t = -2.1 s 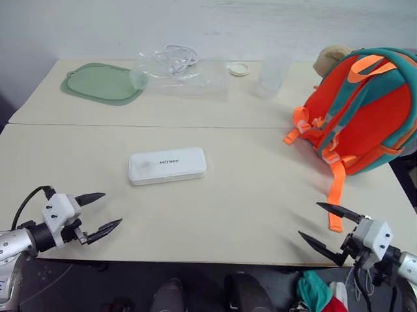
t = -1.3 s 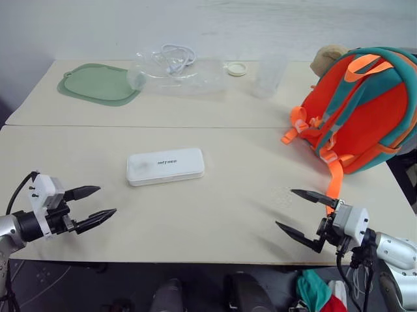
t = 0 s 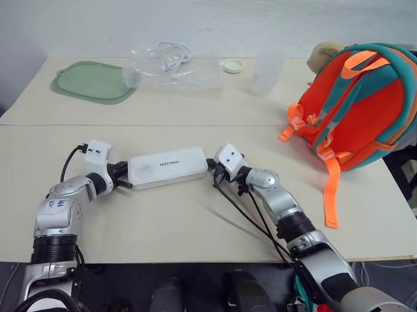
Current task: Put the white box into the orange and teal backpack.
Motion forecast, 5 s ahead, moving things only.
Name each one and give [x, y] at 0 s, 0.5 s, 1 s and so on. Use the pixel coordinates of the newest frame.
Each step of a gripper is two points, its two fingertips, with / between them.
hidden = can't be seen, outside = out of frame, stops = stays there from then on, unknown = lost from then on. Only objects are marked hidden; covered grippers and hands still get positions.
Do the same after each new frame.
white box: [168, 168] [190, 190] [207, 200] [202, 200] [204, 199] [205, 198] [173, 162] [160, 146] [157, 142] [143, 151] [131, 164]
orange and teal backpack: [364, 111] [364, 111] [364, 111] [364, 111] [364, 111] [364, 111] [364, 111] [364, 111] [358, 105] [323, 123] [279, 145]
beige plush keychain: [332, 63] [332, 63] [332, 63] [332, 63] [332, 63] [332, 63] [332, 63] [332, 63] [328, 59] [274, 87] [209, 122]
left gripper: [135, 165]/[135, 168] [154, 174]/[154, 177] [170, 179]/[170, 182] [157, 188]/[161, 189] [173, 197]/[175, 193] [192, 201]/[194, 196] [164, 173]/[167, 170] [152, 158]/[155, 155] [149, 155]/[152, 152] [135, 161]/[137, 160] [121, 171]/[124, 172]
right gripper: [206, 159]/[205, 162] [231, 189]/[231, 191] [249, 205]/[248, 208] [249, 205]/[249, 207] [247, 201]/[247, 203] [247, 199]/[246, 201] [348, 158]/[318, 170] [343, 117]/[313, 121] [321, 97]/[307, 99] [295, 130]/[290, 132] [273, 173]/[270, 179]

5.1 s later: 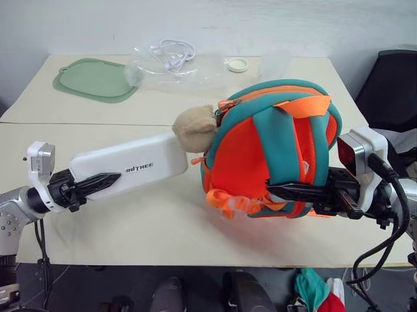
white box: [129, 166] [142, 144] [149, 144] [136, 157] [157, 156] [179, 156] [201, 155] [233, 158] [267, 156] hidden hidden
orange and teal backpack: [270, 150] [279, 161] [276, 161] [274, 158] [280, 159] [287, 160] [290, 163] [289, 165] [291, 165] [291, 163] [292, 160]
beige plush keychain: [195, 129] [206, 158] [206, 179] [211, 187] [220, 180] [229, 174] [228, 173] [222, 172] [223, 168] [225, 162] [230, 162]
left gripper: [119, 174]/[121, 174] [131, 154]/[134, 154] [134, 154]/[137, 155] [121, 165]/[124, 165] [142, 162]/[145, 165] [162, 160]/[165, 166] [182, 157]/[185, 164] [211, 159]/[213, 167] [253, 152]/[254, 165] [234, 142]/[234, 167] [208, 137]/[207, 169]
right gripper: [268, 182]/[266, 188] [280, 198]/[277, 204] [272, 194]/[270, 199] [268, 185]/[265, 189] [268, 188]/[266, 193] [268, 192]/[266, 197] [268, 197]/[266, 203] [265, 200]/[263, 205] [263, 200]/[260, 206] [261, 196]/[259, 201] [262, 192]/[260, 196]

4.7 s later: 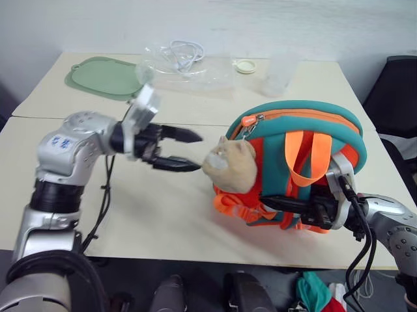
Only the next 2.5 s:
orange and teal backpack: [291, 162] [293, 159] [291, 159] [284, 158] [283, 160] [285, 166]
beige plush keychain: [230, 165] [230, 160] [242, 161] [202, 168] [195, 175] [198, 178]
left gripper: [203, 138]/[201, 167] [212, 136]/[210, 171] [233, 153]/[232, 168] [195, 164]/[195, 172] [153, 181]/[156, 198] [115, 198]/[123, 224]
right gripper: [261, 194]/[259, 199] [263, 190]/[261, 194] [263, 189]/[261, 193] [264, 186]/[262, 190] [288, 197]/[282, 216] [323, 210]/[316, 247]

